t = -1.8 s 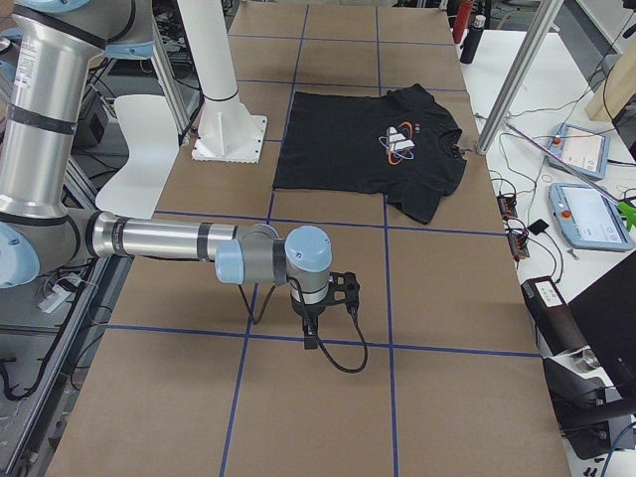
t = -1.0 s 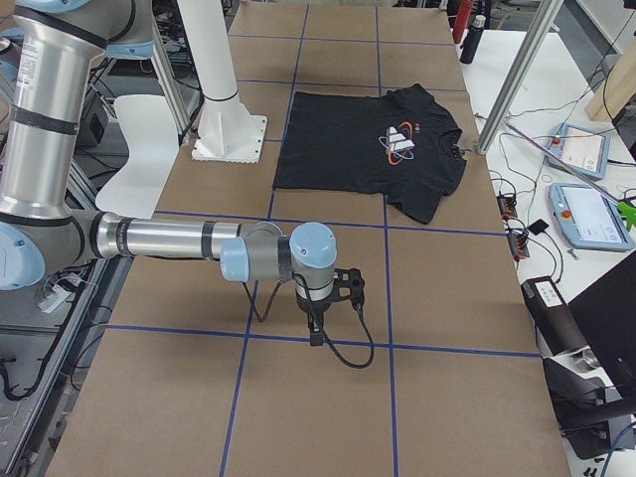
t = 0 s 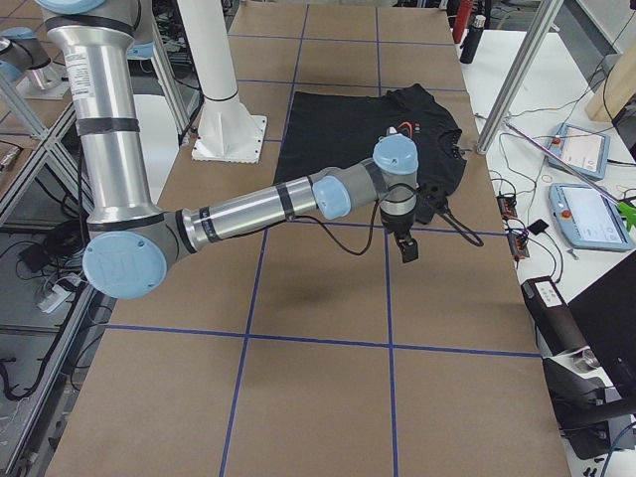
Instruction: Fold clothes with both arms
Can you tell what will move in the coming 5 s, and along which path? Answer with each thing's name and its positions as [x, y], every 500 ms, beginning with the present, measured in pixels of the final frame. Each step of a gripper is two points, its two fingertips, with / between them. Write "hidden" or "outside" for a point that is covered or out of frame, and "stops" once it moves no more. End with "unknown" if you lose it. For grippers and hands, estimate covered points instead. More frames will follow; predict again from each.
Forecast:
robot's left gripper: outside outside outside/[393, 8] stops
robot's right gripper: [390, 235]/[405, 261] [412, 192]/[422, 214] [422, 192]/[429, 213] [423, 200]/[429, 219] [424, 209]/[429, 224] [427, 213]/[430, 224] [428, 215]/[428, 216] [427, 192]/[427, 192] [425, 162]/[425, 162] [422, 157]/[422, 157] [417, 156]/[417, 157]

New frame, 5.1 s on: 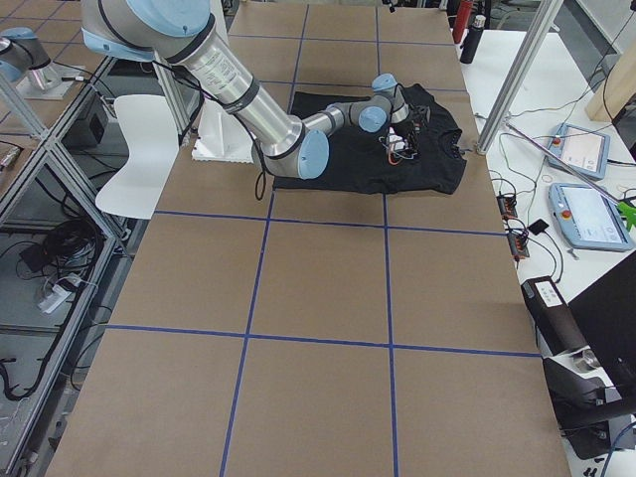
robot's left gripper: [403, 4]/[393, 13] [413, 12]/[404, 20] [424, 43]/[420, 52] [422, 65]/[421, 75] [421, 76]/[421, 84] [418, 82]/[418, 89] [417, 85]/[417, 89] [418, 84]/[418, 85] [421, 80]/[421, 80] [420, 92]/[420, 92] [423, 106]/[423, 106]
robot's right gripper: [417, 156]/[417, 157] [423, 139]/[422, 150] [419, 140]/[421, 157] [412, 160]/[418, 180] [408, 166]/[415, 186] stops

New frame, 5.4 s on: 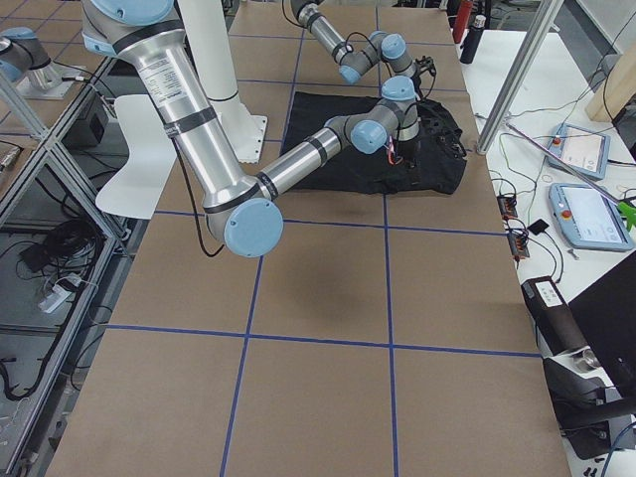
robot's left gripper: [426, 108]/[426, 108] [426, 103]/[427, 107] [408, 84]/[406, 95] [380, 66]/[374, 75] [341, 65]/[335, 72] [312, 79]/[309, 87] [304, 86]/[302, 94] [300, 91]/[299, 96] stops
robot's right gripper: [408, 166]/[414, 186] [407, 166]/[413, 185] [399, 153]/[404, 173] [356, 149]/[356, 170] [308, 152]/[305, 172] [290, 153]/[287, 173] stops

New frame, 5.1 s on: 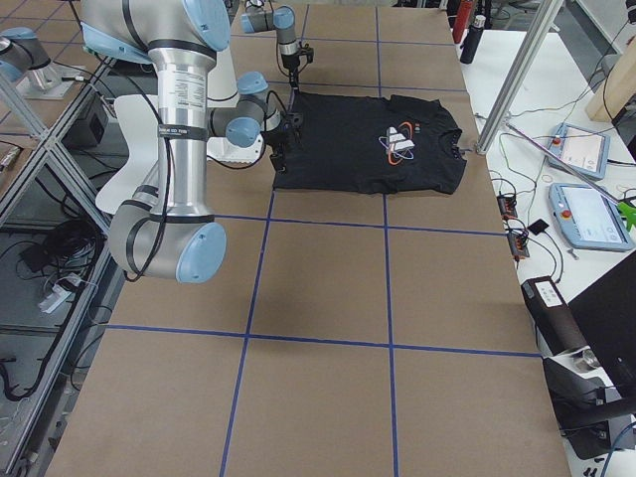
black printed t-shirt: [369, 145] [369, 145] [369, 145] [369, 145] [369, 145] [369, 145] [369, 145] [369, 145] [369, 145] [369, 143] [353, 139]
robot's left gripper: [297, 94]/[297, 95] [297, 94]/[297, 94] [297, 94]/[297, 94] [300, 93]/[300, 93] [301, 93]/[301, 93] [301, 93]/[301, 93] [301, 93]/[301, 93] [301, 92]/[301, 93] [301, 92]/[301, 92] [300, 89]/[300, 89] [281, 63]/[281, 63]
robot's right gripper: [289, 153]/[286, 173] [286, 159]/[283, 178] [276, 165]/[271, 184] [273, 171]/[269, 187] [273, 176]/[270, 187] [273, 181]/[271, 190] [275, 181]/[274, 188] [276, 183]/[274, 190] [276, 185]/[275, 188] [281, 177]/[281, 177] [254, 145]/[254, 146]

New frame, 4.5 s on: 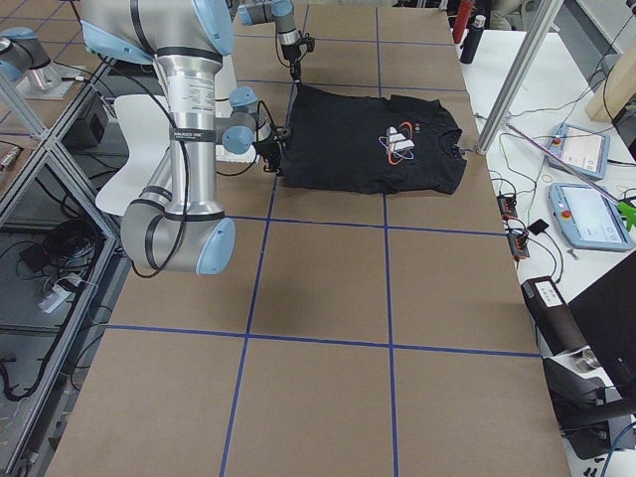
black printed t-shirt: [369, 143] [352, 139] [348, 141] [345, 143] [347, 145] [354, 145] [360, 145] stops
robot's left gripper: [300, 88]/[300, 88] [280, 61]/[280, 61] [270, 53]/[270, 53] [299, 69]/[299, 69] [343, 62]/[343, 62] [372, 58]/[372, 58] [390, 71]/[390, 71] [398, 88]/[398, 88] [397, 92]/[397, 92] [398, 89]/[399, 94] [384, 76]/[381, 86]
robot's right gripper: [280, 176]/[280, 176] [250, 143]/[250, 143] [233, 131]/[233, 131] [280, 140]/[280, 140] [318, 137]/[318, 137] [351, 140]/[351, 140] [376, 150]/[376, 150] [385, 172]/[385, 172] [387, 184]/[387, 184] [390, 178]/[388, 182] [390, 159]/[386, 175]

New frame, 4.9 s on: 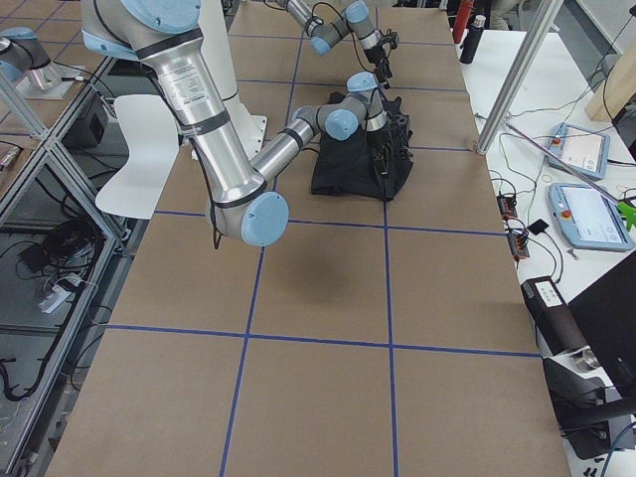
black printed t-shirt: [362, 148] [362, 148] [362, 148] [362, 148] [362, 148] [362, 144] [365, 131] [379, 124] [394, 118] stops
robot's left gripper: [387, 77]/[385, 88] [362, 76]/[357, 85] [339, 90]/[334, 97] [333, 96]/[329, 101] [332, 99]/[331, 100] [336, 93]/[336, 94] [368, 77]/[368, 77] [414, 75]/[414, 75] [429, 74]/[429, 74] [425, 59]/[420, 68] [421, 53]/[415, 65]
robot's right gripper: [390, 160]/[387, 176] [387, 154]/[384, 172] [386, 154]/[383, 171] [385, 153]/[382, 171] [385, 153]/[382, 171] [382, 153]/[380, 171] [378, 152]/[376, 169] [375, 149]/[372, 166] [374, 148]/[371, 165] [377, 135]/[373, 152] [373, 133]/[367, 147]

